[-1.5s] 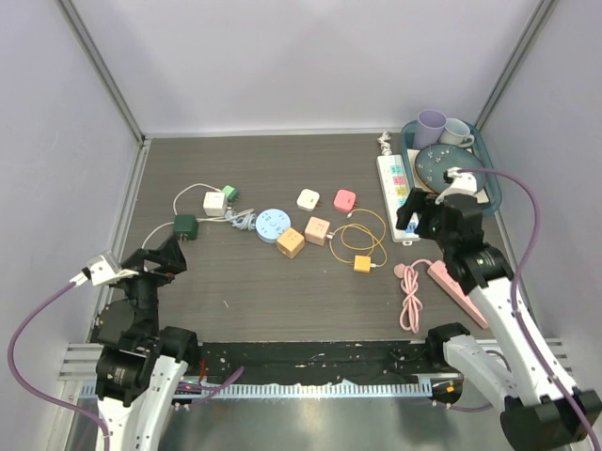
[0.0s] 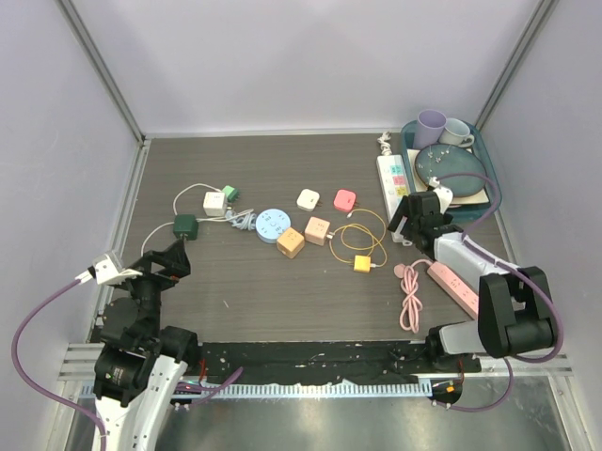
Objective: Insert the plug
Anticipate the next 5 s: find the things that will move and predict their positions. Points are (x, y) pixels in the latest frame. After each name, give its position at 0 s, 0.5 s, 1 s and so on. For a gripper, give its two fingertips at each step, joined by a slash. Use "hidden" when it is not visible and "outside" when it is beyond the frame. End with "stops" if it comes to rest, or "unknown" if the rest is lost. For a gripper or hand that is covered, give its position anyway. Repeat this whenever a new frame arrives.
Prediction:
white power strip with colored sockets: (399, 198) (392, 199) (387, 199) (385, 199) (377, 207) (353, 224) (338, 234) stops
coral pink square adapter: (344, 200) (343, 199) (341, 198) (339, 197) (338, 196) (328, 195) (318, 194) stops
yellow charger: (362, 264) (362, 264) (362, 264) (361, 264) (353, 273) (330, 293) (314, 307) stops
yellow cable: (358, 239) (357, 238) (355, 238) (352, 239) (341, 248) (316, 264) (303, 273) stops
robot's left gripper: (150, 252)/(179, 238) (150, 252)/(179, 238) (150, 252)/(179, 238) (150, 252)/(179, 238) (150, 252)/(179, 238) (150, 252)/(180, 238) (151, 252)/(180, 238) (171, 247)/(203, 234) (210, 245)/(241, 234) (169, 236)/(200, 224) (174, 237)/(202, 226)
robot's right gripper: (397, 224)/(425, 236) (394, 221)/(422, 232) (369, 227)/(399, 232) (369, 209)/(398, 215) (367, 214)/(393, 219) (336, 241)/(362, 247) (324, 245)/(354, 250) (324, 233)/(357, 229) (326, 252)/(356, 247) (323, 256)/(351, 250) (324, 259)/(352, 253)

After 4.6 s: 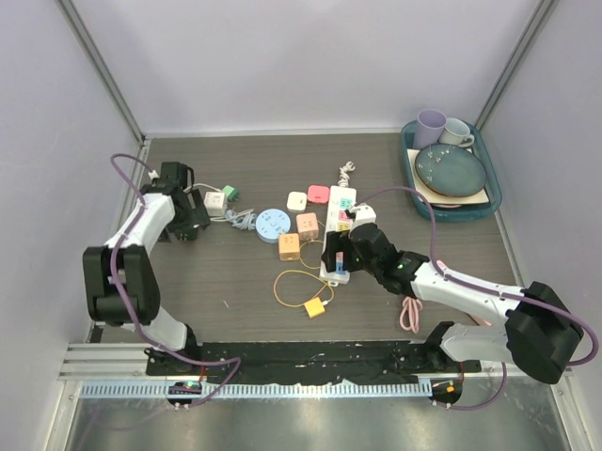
dark green cube plug: (185, 226) (185, 226) (187, 227) (196, 224) hidden hidden hidden hidden hidden hidden (309, 243)
robot's left gripper: (170, 239)/(201, 228) (178, 237)/(203, 227) (179, 238)/(202, 230) (183, 237)/(204, 233) (216, 220)/(239, 224) (268, 224)/(288, 239) (287, 227)/(304, 245) (291, 226)/(309, 244) (295, 228)/(313, 246) (295, 233)/(312, 250) (294, 237)/(311, 255)
robot's right gripper: (323, 257)/(351, 251) (324, 260)/(351, 254) (321, 261)/(348, 255) (319, 262)/(346, 255) (316, 251)/(343, 247) (306, 230)/(332, 230) (303, 219)/(328, 222) (300, 225)/(324, 225) (302, 231)/(320, 226) (303, 235)/(317, 228) (303, 239)/(316, 231)

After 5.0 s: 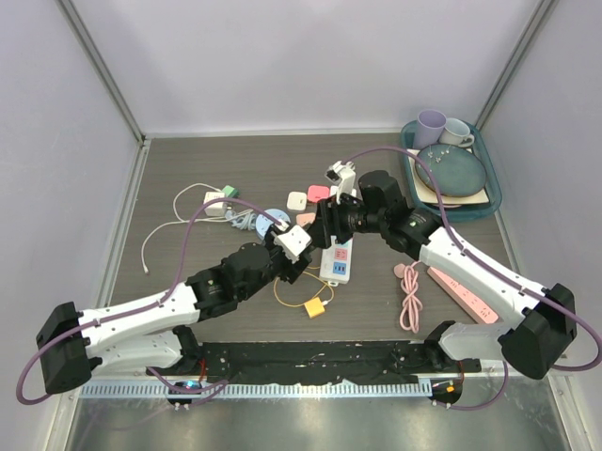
dark green cube plug: (309, 243) (309, 244) (312, 244) (317, 248) (318, 250) (319, 251) (315, 249) (309, 245) (305, 241) (308, 236) (321, 225)
robot's left gripper: (294, 237)/(311, 255) (295, 239)/(312, 258) (287, 234)/(311, 261) (283, 244)/(302, 277) (298, 238)/(311, 273) (310, 239)/(320, 276) (315, 251)/(319, 272) (307, 240)/(316, 262) (290, 233)/(304, 251) (298, 230)/(312, 247) (301, 229)/(316, 246)
robot's right gripper: (303, 239)/(316, 231) (301, 242)/(315, 232) (308, 241)/(321, 231) (319, 251)/(324, 231) (322, 259)/(321, 234) (323, 262)/(320, 237) (323, 264)/(320, 239) (321, 252)/(326, 226) (323, 219)/(347, 204) (304, 224)/(328, 218) (304, 229)/(319, 226)

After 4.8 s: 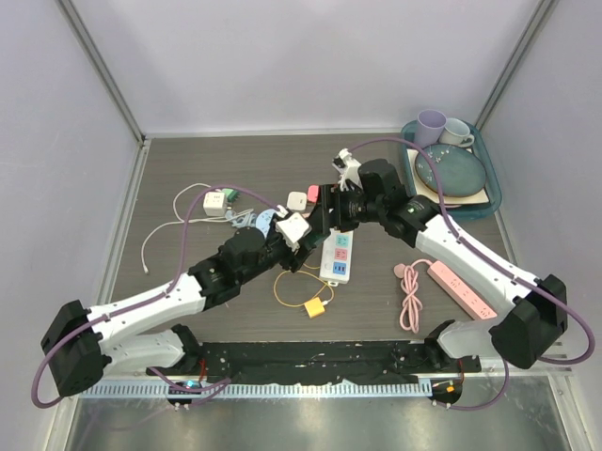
dark green cube plug: (314, 230) (337, 215) (371, 206) (395, 213) (390, 221) (365, 219) (360, 197) (350, 196) (345, 195) stops
yellow charger: (314, 307) (314, 307) (314, 307) (314, 307) (310, 309) (302, 311) stops
robot's left gripper: (301, 228)/(316, 246) (298, 225)/(320, 248) (309, 235)/(340, 252) (332, 261)/(359, 280) (306, 263)/(331, 282) (281, 259)/(310, 278) (242, 218)/(276, 226) (205, 211)/(241, 216) (195, 209)/(232, 213) stops
robot's right gripper: (303, 228)/(321, 224) (314, 222)/(329, 220) (375, 201)/(395, 203) (398, 207)/(419, 211) (387, 212)/(407, 212) (356, 219)/(371, 210) (356, 189)/(366, 175) (345, 197)/(349, 183) (340, 198)/(344, 183) stops

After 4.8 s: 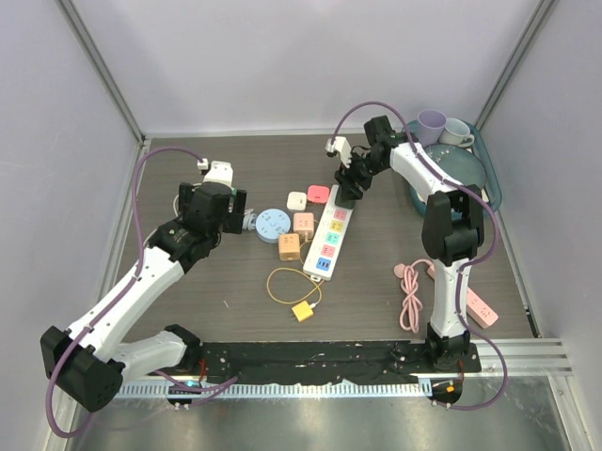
white power strip with colored sockets: (330, 232) (330, 232) (332, 233) (341, 235) stops
dark green cube plug: (345, 197) (344, 199) (347, 200) (361, 204) (365, 205) stops
robot's right gripper: (341, 200)/(346, 185) (340, 202)/(344, 187) (344, 205)/(350, 190) (360, 211)/(369, 197) (361, 208)/(371, 195) (362, 213)/(379, 195) (335, 204)/(359, 184) (296, 237)/(324, 221) (276, 234)/(307, 226) (278, 244)/(301, 240) (281, 244)/(300, 241)

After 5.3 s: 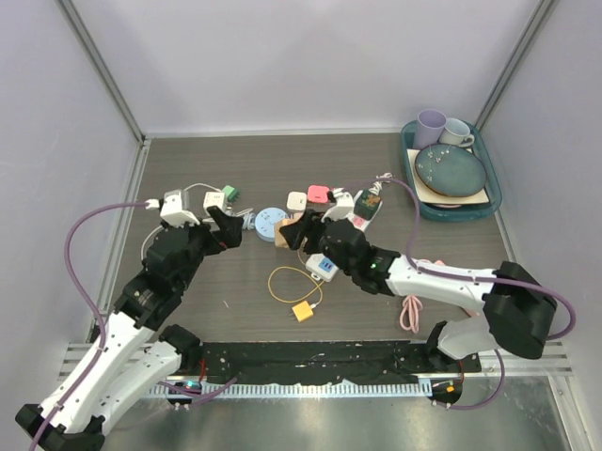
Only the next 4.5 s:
orange cube plug: (286, 233) (295, 221) (302, 212) (300, 214) (301, 212) (298, 211) (296, 212) (289, 212) (274, 216) (264, 220)
robot's left gripper: (211, 224)/(242, 217) (255, 214)/(272, 206) (283, 211)/(292, 202) (291, 212)/(296, 204) (292, 211)/(295, 204) (289, 209)/(293, 202) (292, 209)/(294, 205) (284, 212)/(289, 206) (257, 216)/(268, 204) (249, 223)/(261, 209)
robot's right gripper: (284, 227)/(302, 227) (306, 212)/(313, 215) (308, 209)/(309, 212) (308, 210)/(308, 213) (308, 208)/(307, 212) (305, 206)/(303, 211) (303, 206)/(301, 211) (305, 211)/(309, 211) (297, 231)/(320, 206) (278, 250)/(297, 217)

